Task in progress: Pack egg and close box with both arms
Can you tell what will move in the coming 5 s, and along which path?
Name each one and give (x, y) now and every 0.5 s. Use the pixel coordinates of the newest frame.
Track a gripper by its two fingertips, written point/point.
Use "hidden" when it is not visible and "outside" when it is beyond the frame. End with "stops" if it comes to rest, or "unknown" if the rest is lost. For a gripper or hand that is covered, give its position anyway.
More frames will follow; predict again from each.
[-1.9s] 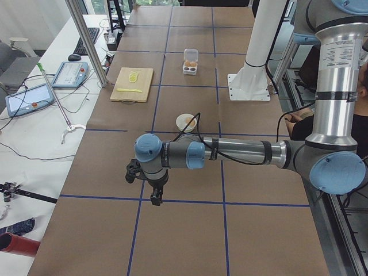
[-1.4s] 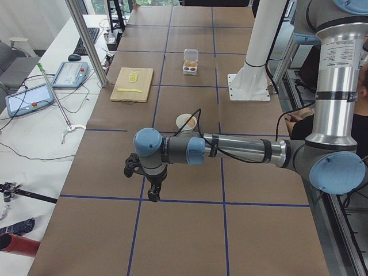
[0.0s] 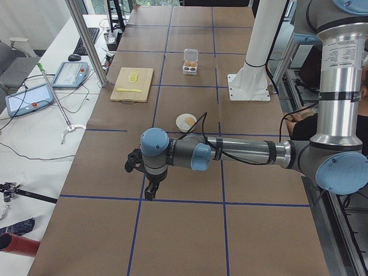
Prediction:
robot's left gripper: (152, 196)/(161, 177) (149, 194)/(160, 176) (151, 188)/(161, 170) (158, 159)/(169, 145) (174, 132)/(185, 123) (179, 125)/(190, 117) (183, 125)/(192, 117) stops

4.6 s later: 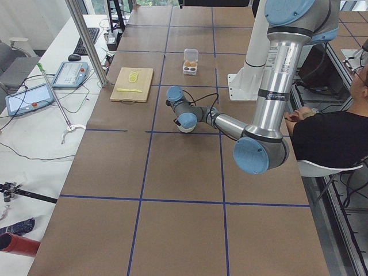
robot's left gripper: (184, 125)/(191, 119) (184, 126)/(191, 120) (185, 127)/(192, 121) (186, 126)/(192, 122) (183, 124)/(188, 119) (178, 115)/(184, 110) (187, 87)/(191, 82) (194, 69)/(197, 64) (194, 67)/(197, 62) (192, 68)/(195, 63) (191, 68)/(194, 62)

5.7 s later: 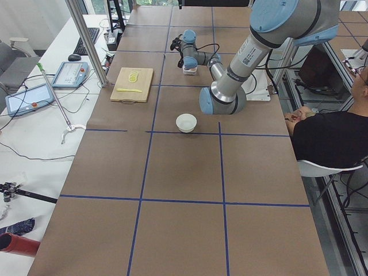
robot's left gripper: (183, 68)/(189, 58) (170, 77)/(178, 68) (157, 87)/(166, 79) (150, 90)/(159, 81) (146, 90)/(156, 81) (143, 98)/(154, 89) (130, 120)/(142, 112) (112, 150)/(126, 138) (140, 179)/(148, 160) (152, 193)/(159, 174) (150, 190)/(157, 171)
robot's right gripper: (181, 10)/(180, 7) (180, 15)/(180, 12) (179, 30)/(181, 27) (183, 51)/(185, 47) (184, 63)/(187, 59) (175, 43)/(180, 40) (171, 20)/(174, 17) (168, 6)/(169, 2) (168, 4)/(168, 0) stops

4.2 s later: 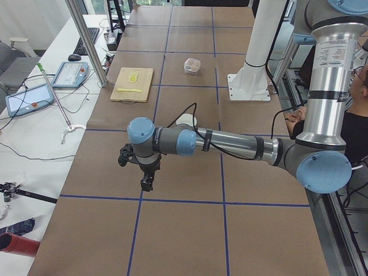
robot's left gripper: (151, 190)/(158, 171) (149, 191)/(157, 172) (155, 192)/(161, 173) (168, 196)/(173, 177) (170, 194)/(175, 174) (168, 195)/(173, 175) (167, 196)/(171, 176) (164, 192)/(169, 172) (161, 189)/(167, 170) stops
robot's right gripper: (168, 4)/(168, 0) (167, 3)/outside (166, 3)/outside (165, 4)/outside (166, 9)/(165, 5) (166, 14)/(164, 9) (166, 9)/(165, 5) (173, 7)/(173, 3) (179, 7)/(178, 3) (179, 5)/(179, 1) (183, 6)/(182, 1)

